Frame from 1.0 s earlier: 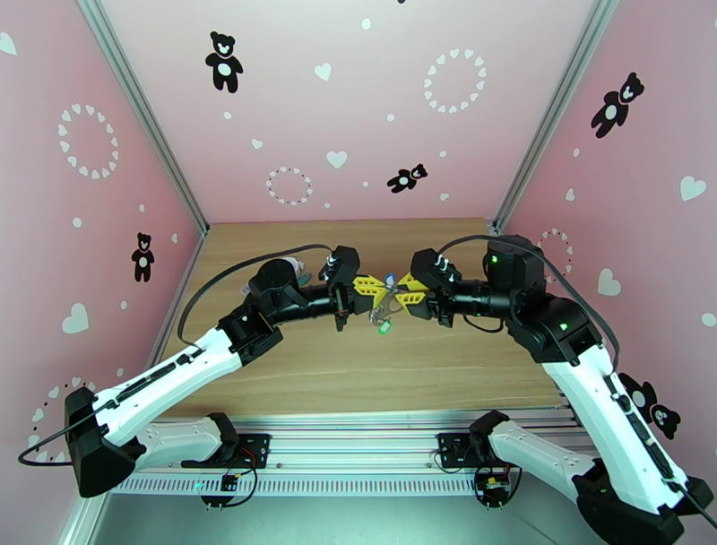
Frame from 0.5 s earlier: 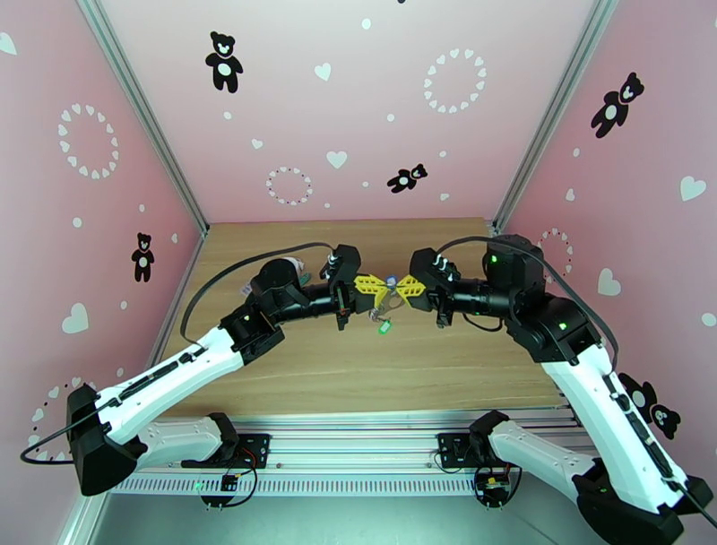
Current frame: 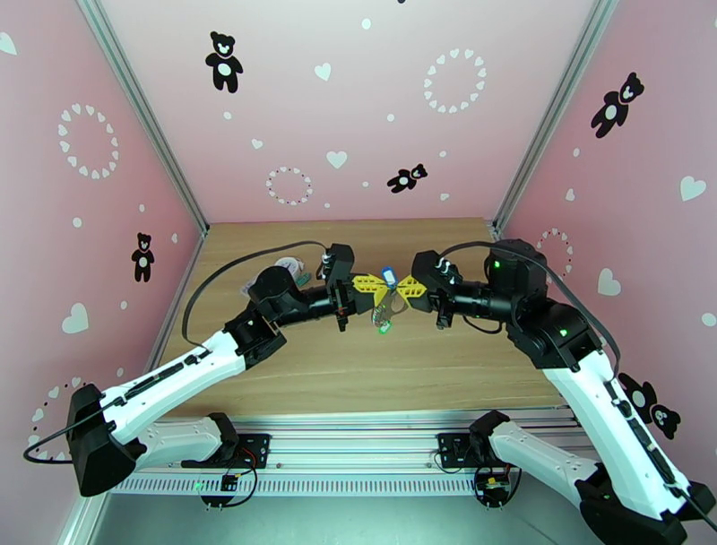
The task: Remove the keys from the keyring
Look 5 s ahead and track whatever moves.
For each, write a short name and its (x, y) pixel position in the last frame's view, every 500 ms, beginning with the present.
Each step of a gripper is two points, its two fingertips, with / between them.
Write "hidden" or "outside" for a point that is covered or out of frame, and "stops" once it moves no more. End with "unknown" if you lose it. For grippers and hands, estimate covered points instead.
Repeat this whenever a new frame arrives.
metal keyring plate with rings: (388, 307) (390, 311) (392, 316) (391, 317) (390, 317) (386, 317) (385, 311) (383, 307) (364, 303) (341, 299) (325, 306)
key with blue tag: (391, 279) (392, 283) (392, 288) (392, 289) (393, 291) (393, 291) (389, 281) (402, 280) (386, 302) (362, 329) (350, 343)
left gripper: (388, 286)/(388, 289) (385, 284)/(386, 294) (385, 284)/(386, 298) (389, 286)/(390, 296) (392, 290)/(392, 295) (389, 290)/(389, 294) (387, 287)/(387, 291) (385, 278)/(385, 282) (363, 278)/(363, 282) (337, 280)/(337, 284) (318, 293)/(318, 297)
right gripper: (397, 286)/(397, 289) (397, 286)/(397, 289) (397, 288)/(397, 291) (397, 288)/(397, 292) (396, 288)/(396, 292) (395, 288)/(395, 292) (395, 285)/(395, 288) (400, 282)/(400, 286) (382, 301)/(382, 306) (359, 326)/(359, 331) (347, 341)/(347, 345)

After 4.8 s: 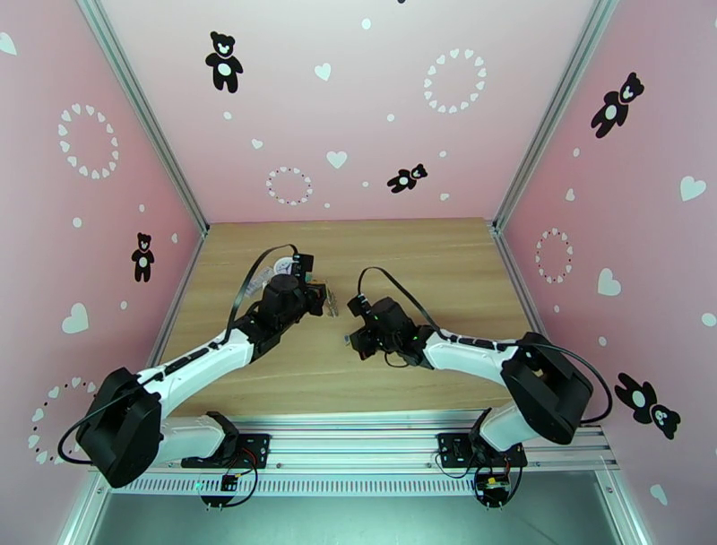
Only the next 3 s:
metal keyring plate with rings: (329, 301) (318, 314) (311, 323) (300, 340) stops
left gripper: (324, 284)/(324, 288) (308, 305)/(308, 310) (287, 323)/(287, 327) (262, 333)/(285, 342) (221, 299)/(258, 294) (210, 309)/(250, 300) (211, 301)/(252, 292)
right gripper: (350, 338)/(350, 342) (345, 344)/(345, 349) (345, 341)/(345, 349) (379, 320)/(379, 326) (434, 292)/(434, 297) (447, 299)/(447, 304) (440, 303)/(440, 308)

